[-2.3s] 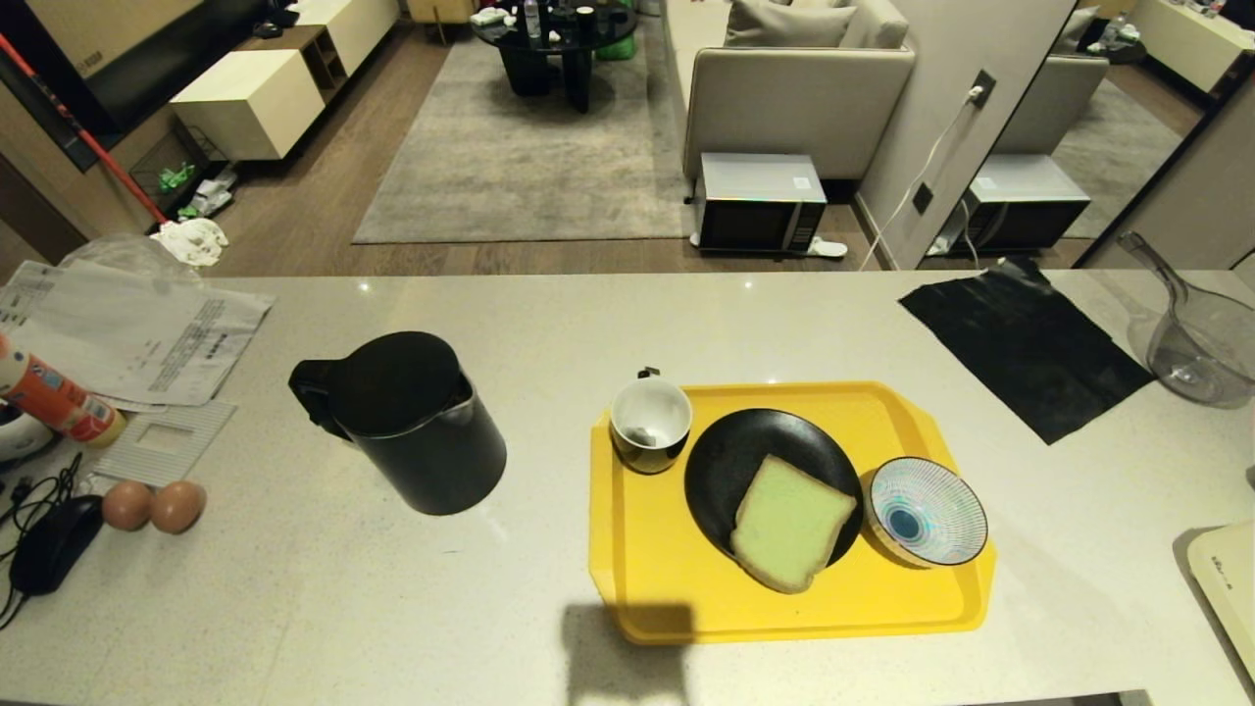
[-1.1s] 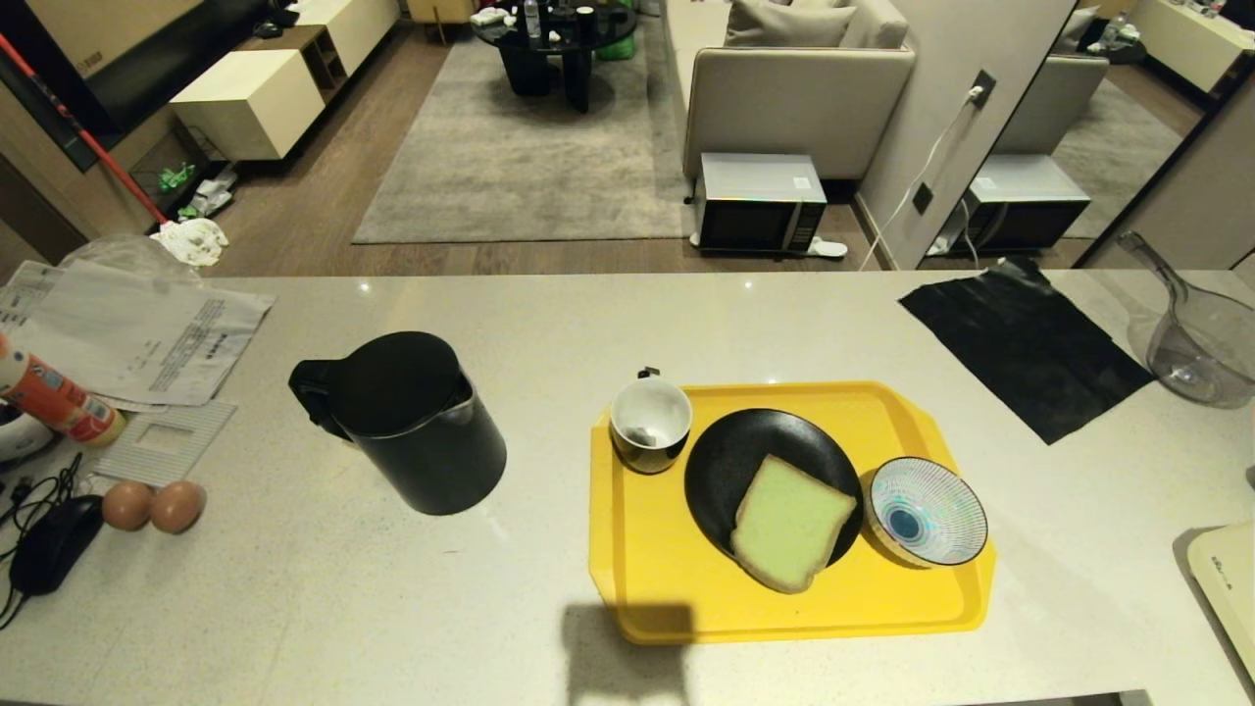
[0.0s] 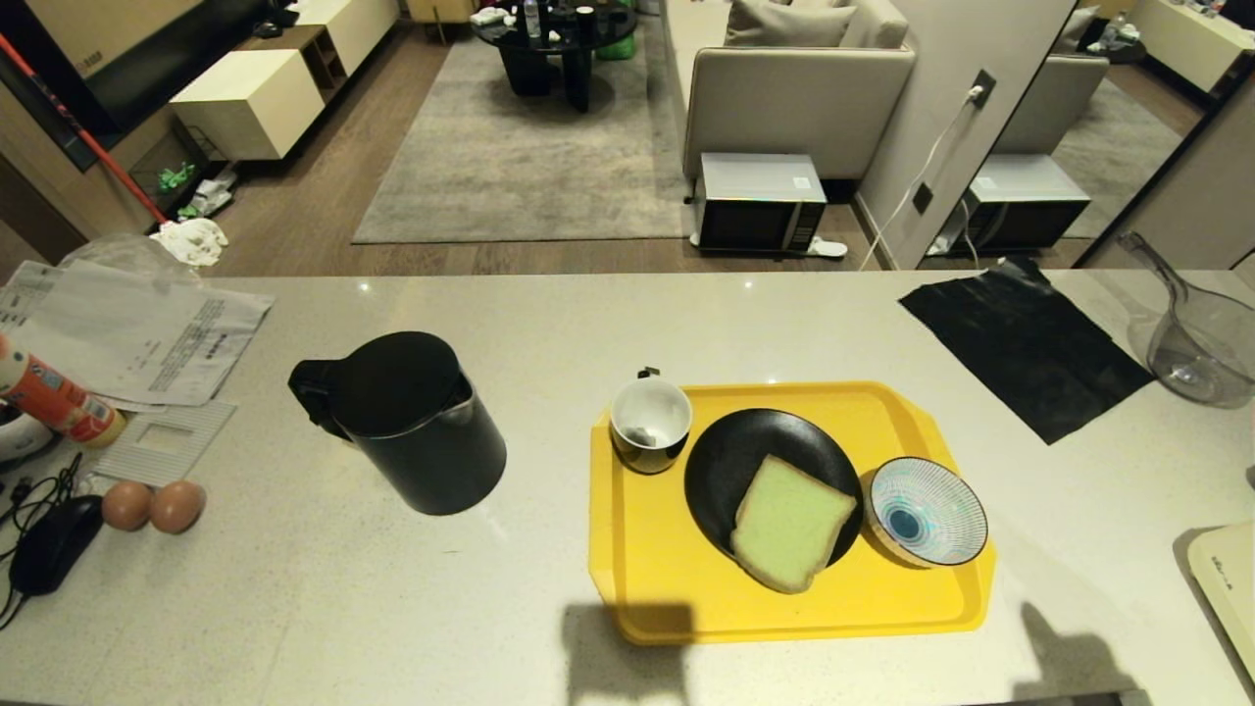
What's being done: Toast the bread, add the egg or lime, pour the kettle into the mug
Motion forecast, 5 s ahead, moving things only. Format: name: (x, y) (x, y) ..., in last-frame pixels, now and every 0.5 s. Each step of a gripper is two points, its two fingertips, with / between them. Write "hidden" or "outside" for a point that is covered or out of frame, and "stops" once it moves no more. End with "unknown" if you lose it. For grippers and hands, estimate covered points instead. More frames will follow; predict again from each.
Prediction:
robot's right gripper: outside (1200, 356)/(1201, 356) (1063, 509)/(1065, 508) (1053, 619)/(1054, 618) (921, 636)/(922, 634) (796, 589)/(797, 587) (759, 564)/(760, 562) (768, 561)/(769, 560) (772, 564)/(773, 563) (771, 587)/(794, 554) (740, 606)/(788, 539)

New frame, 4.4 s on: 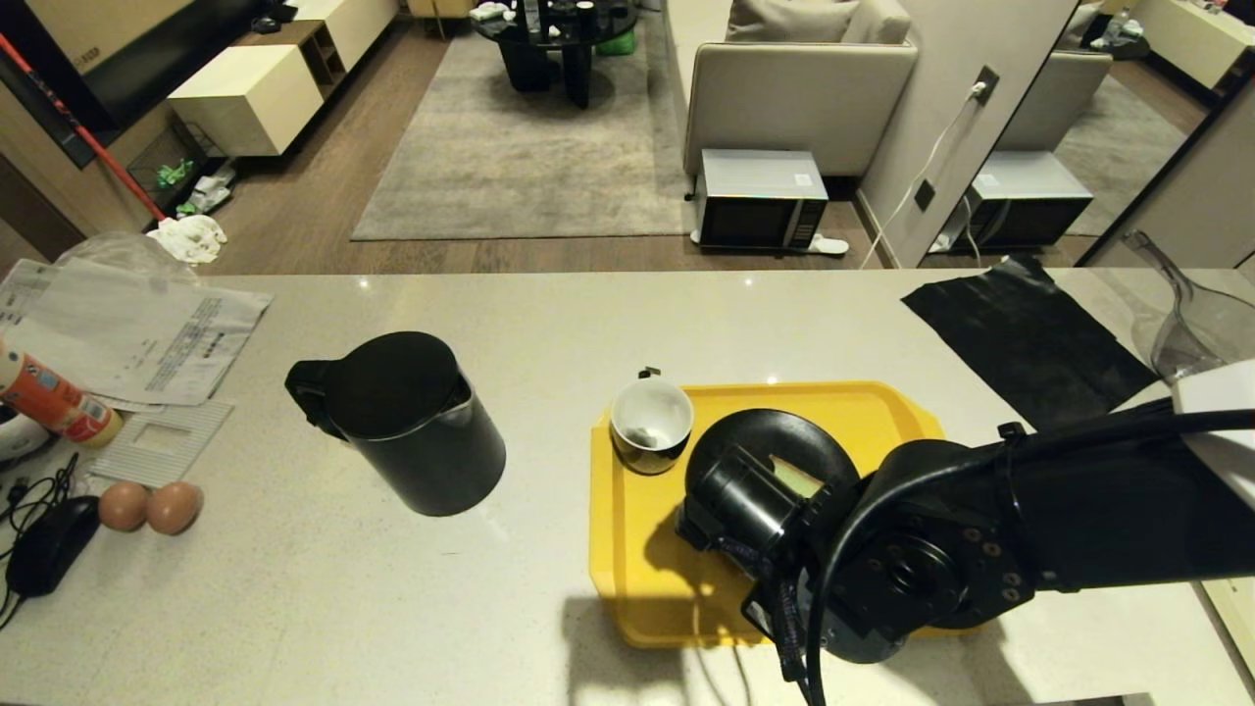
slice of green bread: (790, 524) (790, 524) (790, 524) (791, 523) (793, 519) (798, 509) (801, 503) (810, 506) hidden (866, 440) (974, 369)
robot's right gripper: (773, 577)/(787, 557) (746, 602)/(791, 540) (730, 620)/(782, 542) (725, 597)/(782, 521) (742, 583)/(802, 509) (765, 562)/(797, 523) (786, 545)/(788, 544) (801, 546)/(803, 544) (816, 511)/(817, 509) (877, 460)/(879, 459) (986, 383)/(988, 383)

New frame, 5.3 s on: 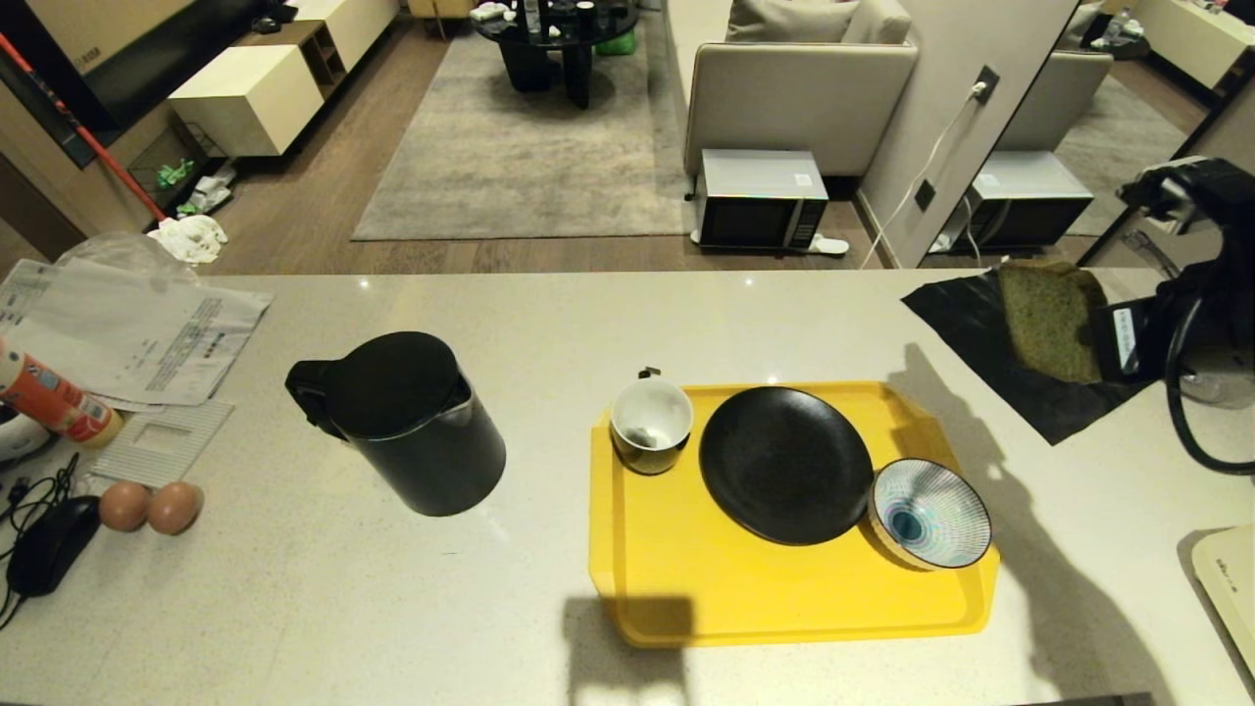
slice of green bread: (1057, 322) (1108, 281) (1120, 288) (1147, 288) (1143, 285) (1132, 286) (1147, 279) (1218, 269) (1222, 301) (1217, 326) (1207, 358)
robot's right gripper: (1065, 331)/(1067, 331) (1119, 288)/(1122, 288) (1138, 301)/(1141, 301) (1168, 298)/(1170, 298) (1171, 294)/(1174, 293) (1163, 295)/(1166, 294) (1173, 293)/(1176, 293) (1250, 278)/(1252, 278) outside outside outside

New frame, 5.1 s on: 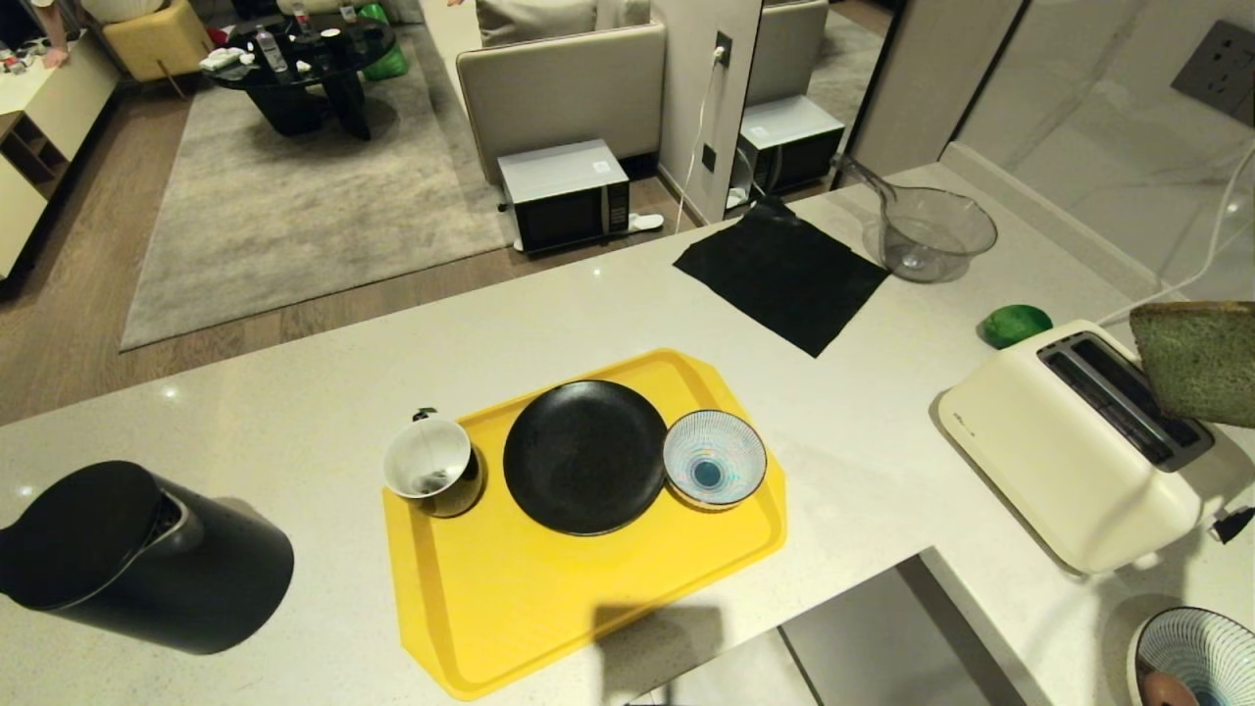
slice of green bread: (1206, 363) (1199, 379) (1188, 384) (1175, 388) (1175, 393) (1173, 396) (1166, 396) (1158, 394) stops
robot's right gripper: outside outside (1252, 387)/(1253, 386) (1224, 390)/(1226, 389) (1229, 395)/(1231, 394) (1224, 400)/(1225, 399) (1203, 397)/(1204, 396) (1190, 394)/(1192, 393) (1176, 392)/(1177, 391) (1151, 394)/(1173, 372) (1114, 391)/(1156, 350)

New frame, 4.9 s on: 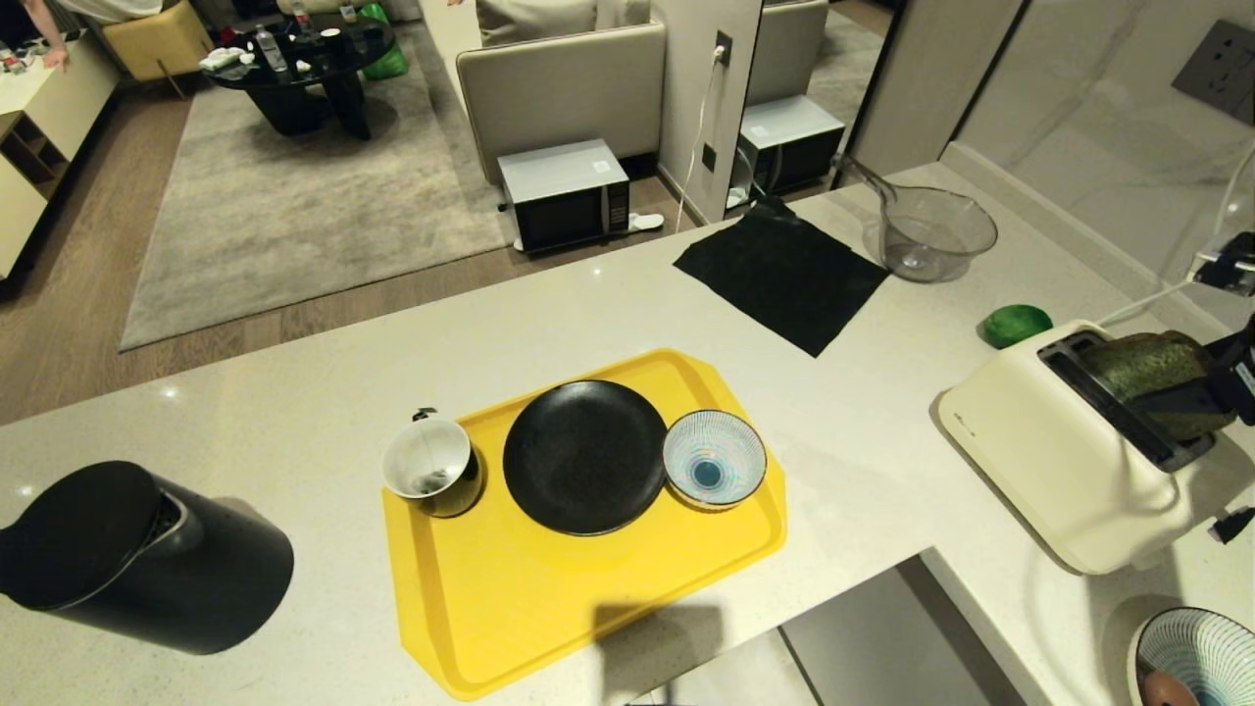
robot's right gripper: (1124, 395)/(1163, 357) (1093, 369)/(1145, 324) (1084, 340)/(1149, 301) (1097, 299)/(1167, 267) (1188, 221)/outside outside outside outside outside (1251, 508)/(1252, 507) (1226, 519)/(1227, 519)

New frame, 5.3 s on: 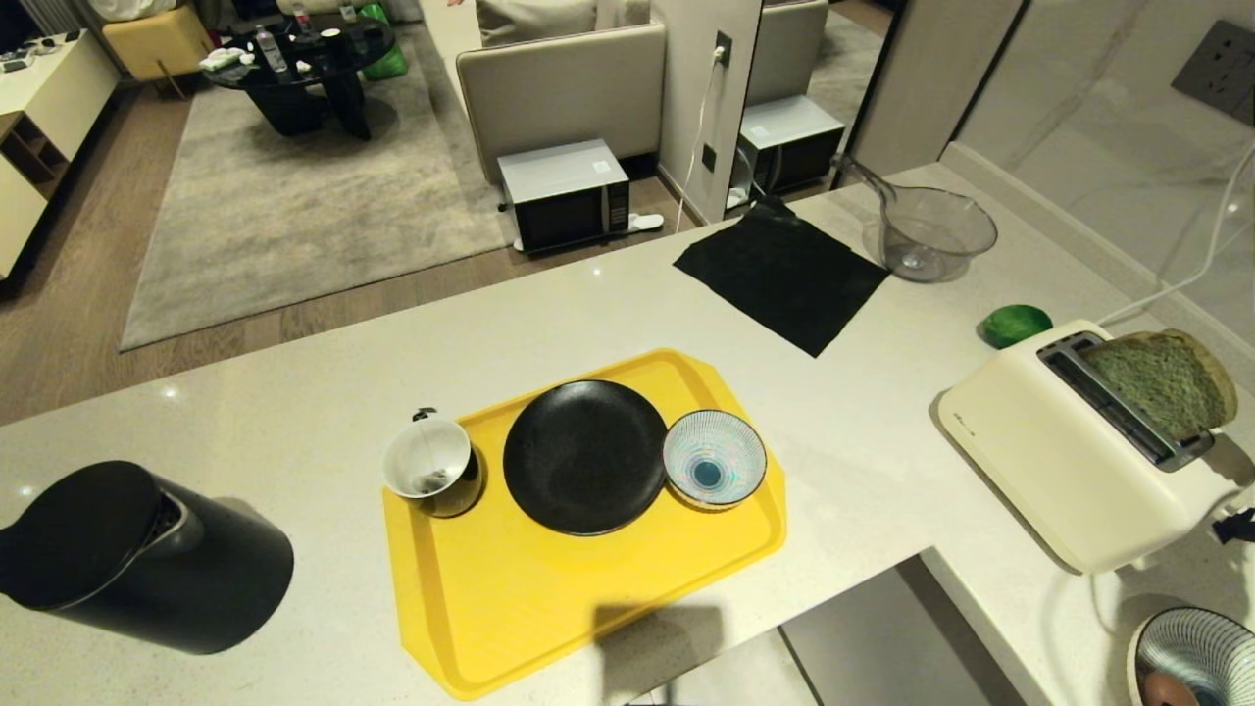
slice of green bread: (1161, 386) (1152, 392) (1144, 397) (1140, 401) stops
black toaster lever: (1230, 526) (1218, 529) (1207, 535) (1202, 537) (1197, 539) stops
robot's right gripper: (1223, 523)/(1224, 523) (1207, 521)/(1208, 521) (1195, 529)/(1196, 529) (1189, 535)/(1190, 534) (1182, 538)/(1184, 538) stops

